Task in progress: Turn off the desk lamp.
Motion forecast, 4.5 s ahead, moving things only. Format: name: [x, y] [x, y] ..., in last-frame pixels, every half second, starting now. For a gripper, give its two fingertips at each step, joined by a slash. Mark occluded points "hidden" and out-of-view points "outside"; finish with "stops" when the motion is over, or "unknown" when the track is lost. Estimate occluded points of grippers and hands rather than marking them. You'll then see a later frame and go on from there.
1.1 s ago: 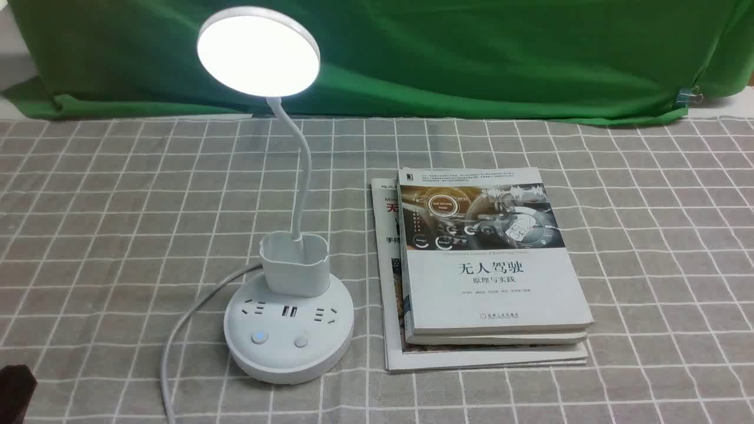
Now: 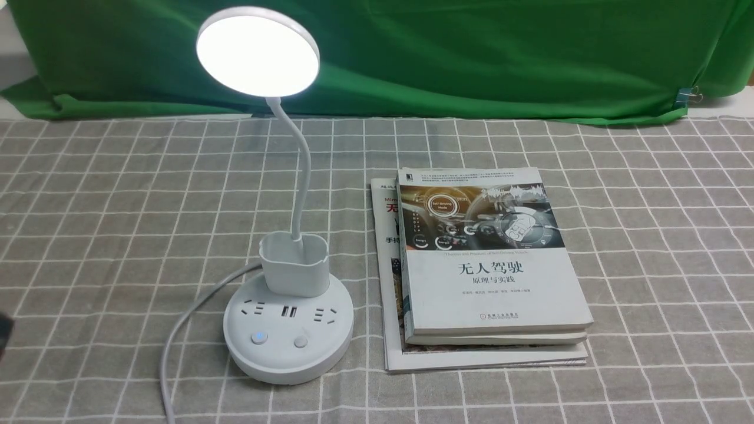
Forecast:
robot's left gripper: outside [111, 350]/[111, 350] [290, 350]/[291, 350] [312, 344]/[312, 344] [299, 333]/[299, 333] [302, 340]/[302, 340] [299, 326]/[299, 326] [304, 338]/[304, 338] [283, 308]/[283, 308] [216, 319]/[216, 319]

